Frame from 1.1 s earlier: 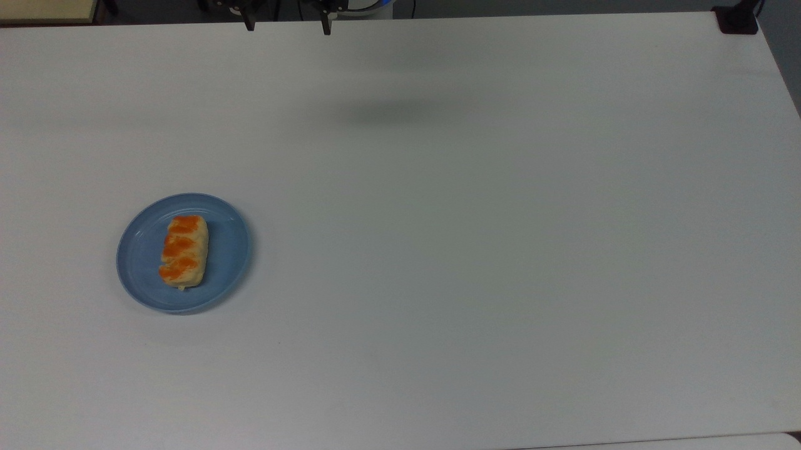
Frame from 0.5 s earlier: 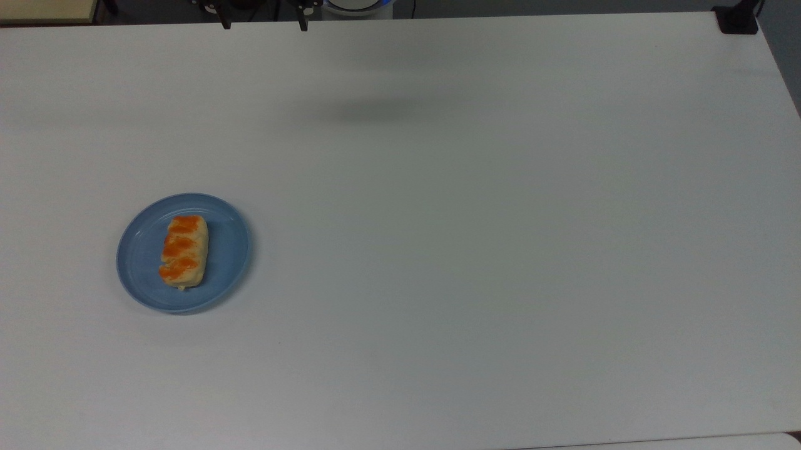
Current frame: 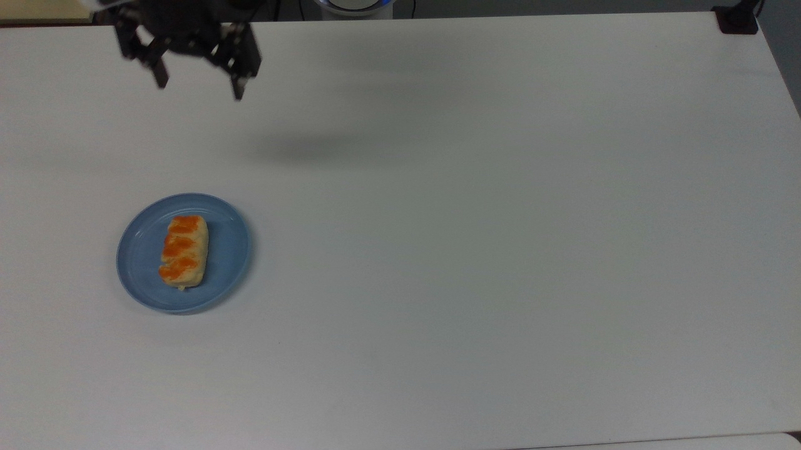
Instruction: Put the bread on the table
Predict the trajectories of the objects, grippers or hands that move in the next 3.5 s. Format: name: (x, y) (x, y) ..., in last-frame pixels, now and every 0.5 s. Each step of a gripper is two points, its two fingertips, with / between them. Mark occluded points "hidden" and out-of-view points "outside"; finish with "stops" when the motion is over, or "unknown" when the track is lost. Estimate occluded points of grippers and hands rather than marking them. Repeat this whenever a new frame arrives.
toasted bread: (184, 251) (184, 251) (183, 252) (177, 248) (193, 178) (289, 133) (350, 126) (354, 135)
gripper: (166, 85)/(235, 95) (140, 190)/(202, 201) (147, 240)/(204, 251) (161, 257)/(196, 264) (162, 159)/(199, 163) (275, 134)/(310, 131) (336, 128)/(370, 126) (334, 126)/(387, 126)

